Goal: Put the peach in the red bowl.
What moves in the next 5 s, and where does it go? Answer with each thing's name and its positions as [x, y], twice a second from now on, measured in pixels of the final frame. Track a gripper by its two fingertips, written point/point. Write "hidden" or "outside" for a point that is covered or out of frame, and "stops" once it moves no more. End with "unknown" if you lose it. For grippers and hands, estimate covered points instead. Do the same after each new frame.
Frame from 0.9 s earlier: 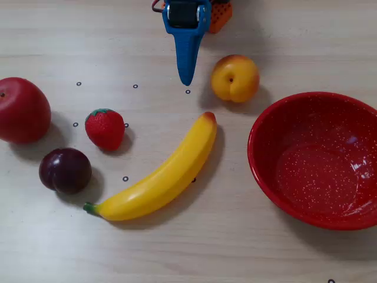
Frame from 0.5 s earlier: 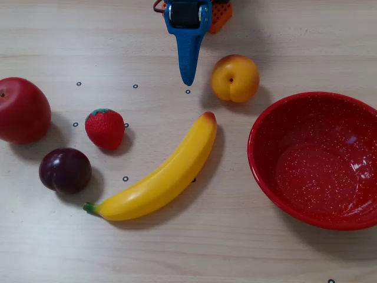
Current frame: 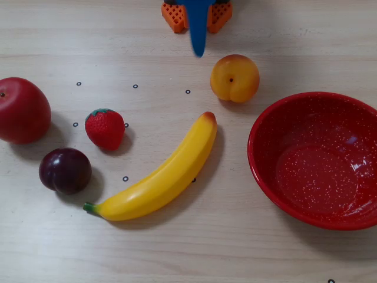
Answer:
yellow-orange peach: [235, 78] [235, 78] [235, 78] [235, 78] [235, 77] [236, 80] [236, 89] [235, 85] [235, 82] [234, 81] [250, 54]
blue robot gripper: [199, 56]/[199, 53] [219, 32]/[220, 29] [230, 61]/[234, 47] [238, 83]/[243, 57] [239, 97]/[244, 59] [240, 113]/[246, 67] [233, 121]/[243, 69] [232, 120]/[243, 68] [231, 115]/[242, 68] [230, 114]/[242, 68] [252, 90]/[247, 47]

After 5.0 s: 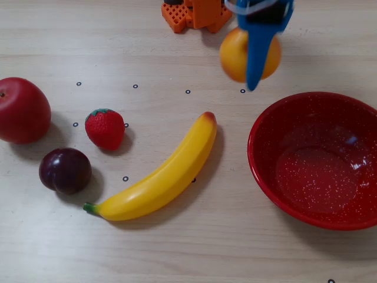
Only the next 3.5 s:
yellow-orange peach: [250, 54] [304, 110] [332, 158] [336, 163] [322, 150] [326, 152] [332, 150] [332, 146]
blue robot gripper: [252, 90]/[247, 47] [316, 145]/[290, 100] [356, 182]/[316, 136] [343, 139]/[322, 115] [265, 51]/[262, 46] [203, 42]/[203, 40] [195, 84]/[195, 80] [187, 83]/[189, 81]

